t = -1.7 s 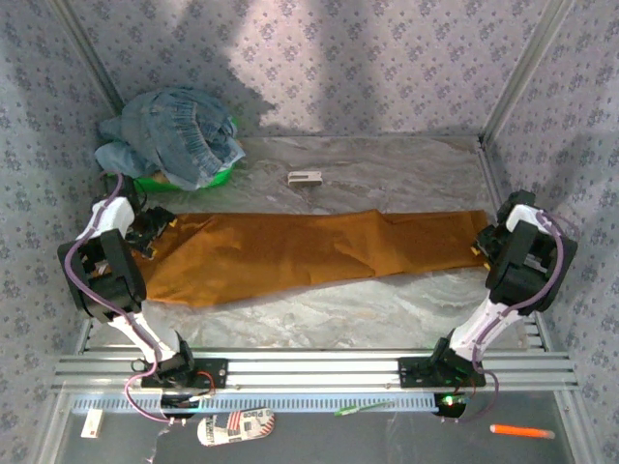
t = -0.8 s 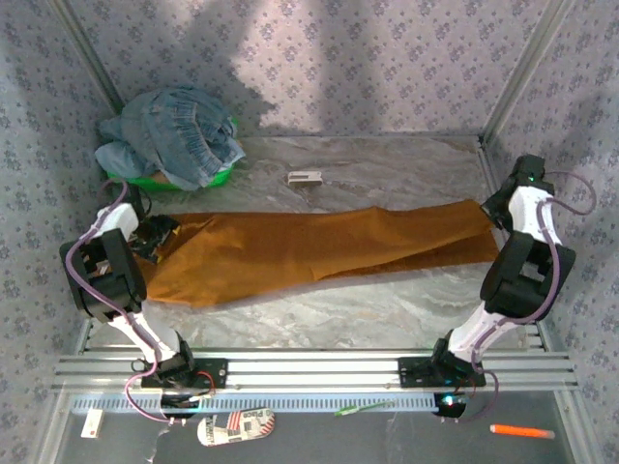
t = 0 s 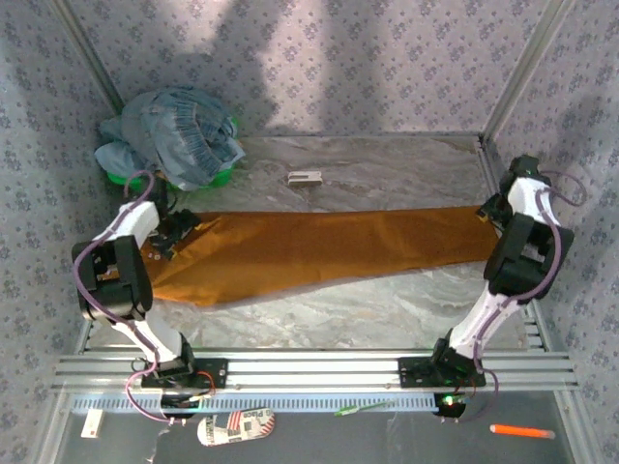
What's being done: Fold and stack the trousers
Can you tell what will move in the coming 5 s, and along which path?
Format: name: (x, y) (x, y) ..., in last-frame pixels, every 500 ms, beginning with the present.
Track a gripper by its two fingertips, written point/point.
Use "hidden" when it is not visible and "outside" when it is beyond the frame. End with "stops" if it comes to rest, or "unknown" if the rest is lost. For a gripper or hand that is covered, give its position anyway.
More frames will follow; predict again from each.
brown trousers: (286, 251) (286, 251) (286, 251) (273, 250) (258, 246) (247, 249) (243, 252) (242, 254) (242, 254) (242, 254) (264, 251)
robot's left gripper: (177, 252)/(195, 230) (182, 252)/(202, 231) (179, 252)/(200, 231) (172, 245)/(191, 223) (168, 242)/(186, 220) (173, 244)/(190, 221) (174, 242)/(190, 219) (175, 241)/(193, 217) (232, 249)/(252, 238) (236, 258)/(253, 249) (234, 253)/(253, 242)
robot's right gripper: (487, 221)/(506, 236) (475, 235)/(493, 247) (483, 241)/(483, 241) (456, 215)/(456, 215) (381, 197)/(381, 197) (302, 196)/(303, 196) (263, 229)/(264, 229) (255, 232)/(274, 232) (352, 232)/(369, 235) (356, 248)/(371, 251) (362, 243)/(363, 243)

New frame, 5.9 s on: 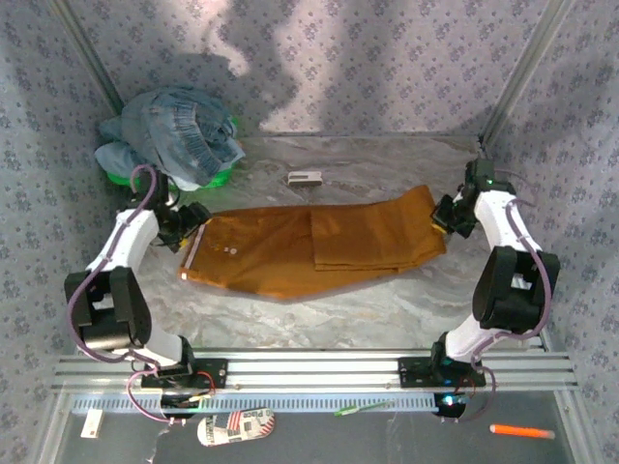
brown trousers: (315, 244) (318, 238) (289, 240) (276, 248) (279, 248) (280, 250) (282, 255) (283, 252) (276, 272) (276, 277) (295, 275)
robot's left gripper: (188, 241)/(208, 222) (196, 267)/(204, 259) (211, 267)/(211, 267) (211, 267)/(211, 267) (178, 273)/(192, 253) (201, 240)/(214, 229) (221, 266)/(229, 259) (224, 247)/(233, 242) (230, 236)/(238, 233) (219, 238)/(239, 232) (221, 255)/(240, 248)
robot's right gripper: (437, 225)/(437, 225) (395, 190)/(395, 190) (282, 200)/(282, 200) (228, 226)/(229, 226) (210, 230)/(224, 233) (283, 218)/(283, 218) (303, 281)/(304, 281) (311, 214)/(311, 214) (316, 276)/(316, 275) (316, 286)/(316, 286) (334, 258)/(334, 258)

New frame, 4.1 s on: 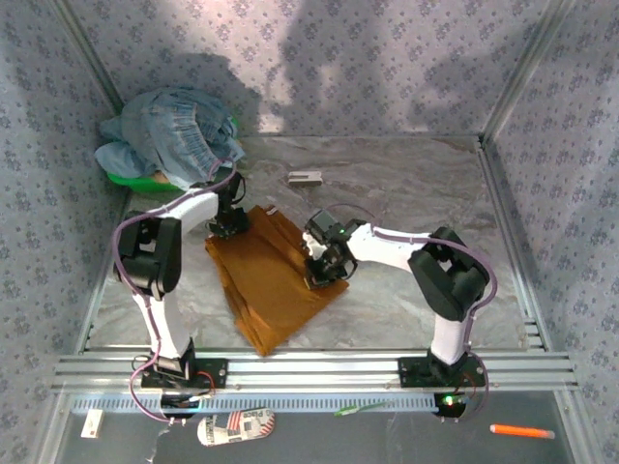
brown trousers: (274, 277) (276, 277) (304, 274) (323, 272) (325, 272) (327, 269) (359, 262) (390, 254) (397, 251) (402, 231) (414, 196)
robot's left gripper: (231, 235)/(240, 232) (214, 242)/(236, 236) (230, 265)/(249, 259) (247, 246)/(264, 241) (246, 243)/(258, 240) (205, 236)/(226, 224) (185, 263)/(205, 247) (194, 259)/(212, 243) (200, 256)/(218, 240) (202, 250)/(219, 233) (203, 245)/(220, 228)
robot's right gripper: (313, 286)/(313, 286) (318, 285)/(318, 285) (343, 247)/(343, 247) (347, 244)/(350, 244) (347, 272)/(350, 273) (306, 266)/(325, 261) (332, 284)/(350, 280) (382, 265)/(402, 259) (385, 285)/(409, 290) (388, 261)/(408, 266) (418, 226)/(437, 229)

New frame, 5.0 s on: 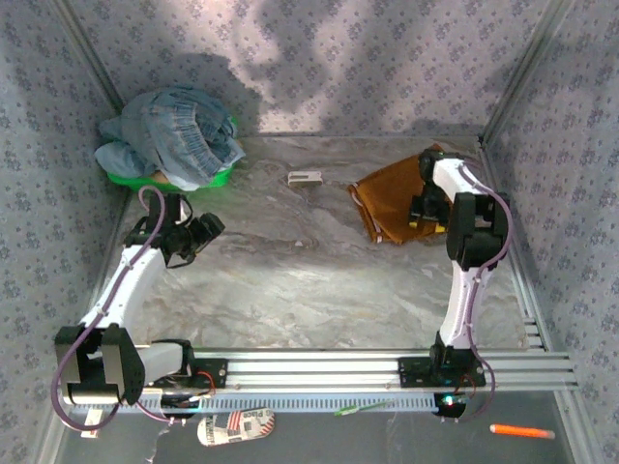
brown trousers: (414, 196) (416, 185) (417, 173) (419, 164) (423, 165) (444, 165) (449, 164) stops
robot's left gripper: (203, 245)/(220, 228) (206, 242)/(224, 226) (205, 245)/(223, 230) (202, 248)/(220, 232) (202, 251)/(220, 235) (203, 248)/(221, 232) (198, 236)/(224, 216) (167, 200)/(200, 185) (160, 225)/(195, 212) (155, 230)/(192, 221) (168, 237)/(202, 231)
robot's right gripper: (417, 226)/(436, 230) (431, 229)/(454, 236) (402, 207)/(424, 212) (398, 190)/(419, 197) (371, 182)/(391, 186) (401, 177)/(420, 184) (396, 173)/(418, 181) (385, 140)/(420, 149) (390, 168)/(432, 168) (440, 198)/(479, 210) (417, 228)/(451, 232)

